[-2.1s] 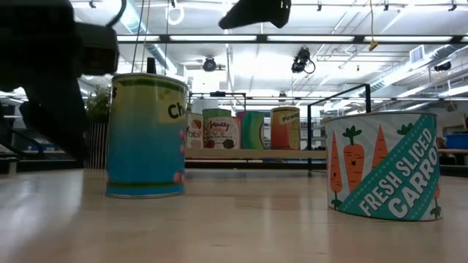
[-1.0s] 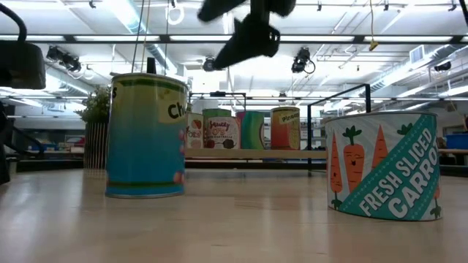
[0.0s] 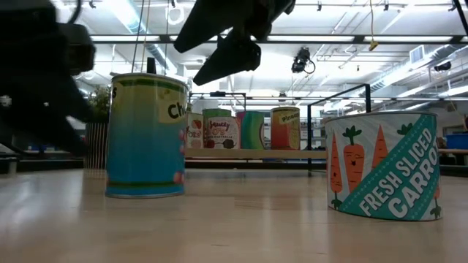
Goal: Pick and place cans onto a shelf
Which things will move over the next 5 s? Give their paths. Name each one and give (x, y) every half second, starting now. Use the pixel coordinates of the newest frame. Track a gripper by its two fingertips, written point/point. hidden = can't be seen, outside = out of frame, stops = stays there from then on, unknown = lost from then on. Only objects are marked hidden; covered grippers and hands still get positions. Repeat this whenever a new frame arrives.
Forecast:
blue cherries can: (146, 135) (146, 135) (146, 135) (146, 135) (163, 136) (190, 138) (219, 131) (247, 113) (276, 94) (290, 98) (300, 107)
robot's left gripper: (83, 155)/(86, 120) (116, 152)/(122, 124) (73, 153)/(62, 128) (75, 159)/(72, 130) (117, 170)/(133, 131) (155, 152)/(176, 111) (155, 152)/(177, 110) (138, 146)/(157, 106) (127, 134)/(143, 91) (129, 133)/(148, 90) (128, 137)/(148, 96)
robot's right gripper: (177, 51)/(196, 83) (199, 54)/(211, 80) (202, 52)/(216, 78) (212, 72)/(221, 97) (200, 79)/(205, 105) (198, 85)/(201, 104) (197, 106)/(198, 121) (197, 90)/(209, 109) (265, 71)/(280, 82) (274, 87)/(295, 98) (292, 95)/(310, 102)

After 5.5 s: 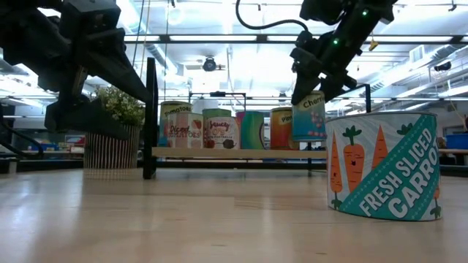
robot's left gripper: (129, 138)/(149, 99) (129, 138)/(149, 99) (131, 137)/(151, 100) (128, 139)/(147, 101) (131, 122)/(145, 78) (128, 58)/(132, 4) (108, 57)/(112, 18) (104, 60)/(107, 35) (106, 49)/(107, 38) (105, 43)/(105, 33) (105, 44)/(105, 34)
robot's right gripper: (292, 105)/(311, 110) (292, 102)/(310, 108) (294, 108)/(313, 114) (295, 110)/(313, 114) (291, 109)/(311, 117) (284, 82)/(303, 95) (294, 42)/(311, 63) (298, 23)/(309, 55) (318, 16)/(324, 52) outside/(308, 38) (313, 22)/(309, 68)

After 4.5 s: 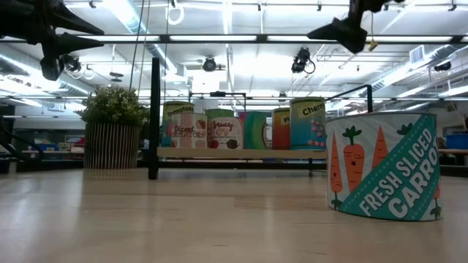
robot's right gripper: outside/(308, 38) (313, 22)/(309, 68) (283, 44)/(290, 77) (276, 28)/(281, 67) (280, 28)/(282, 64) (294, 21)/(285, 58) (320, 50)/(298, 88) (324, 45)/(299, 86) (339, 2)/(300, 54) (369, 16)/(311, 68) (393, 59)/(309, 105)

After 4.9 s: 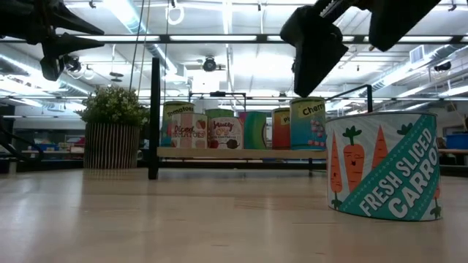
sliced carrots can: (383, 166) (383, 166) (383, 166) (380, 165) (371, 165) (346, 134) (326, 104) (334, 102) (343, 99) (342, 119) (339, 130)
robot's right gripper: (374, 53)/(301, 96) (383, 88)/(309, 120) (380, 119)/(309, 135) (371, 149)/(304, 152) (386, 155)/(325, 159) (348, 154)/(311, 158) (318, 91)/(304, 94) (320, 96)/(312, 97) (337, 94)/(329, 95) (341, 117)/(328, 115) (340, 125)/(325, 123)

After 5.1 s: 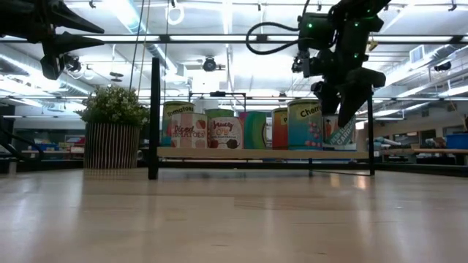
sliced carrots can: (339, 132) (333, 134) (333, 134) (333, 134) (333, 134) (330, 134) stops
robot's left gripper: (105, 42)/(105, 32) (105, 42)/(105, 32) (105, 42)/(105, 32) (106, 41)/(105, 30) (107, 31)/(105, 20) outside (117, 10)/outside (127, 35)/(124, 26) (130, 46)/(127, 38) stops
robot's right gripper: (340, 126)/(324, 125) (333, 117)/(319, 114) (319, 76)/(321, 86) (328, 34)/(337, 59) (339, 53)/(348, 78) (335, 66)/(339, 87) (340, 84)/(342, 102) (342, 79)/(343, 93) (342, 95)/(346, 103) stops

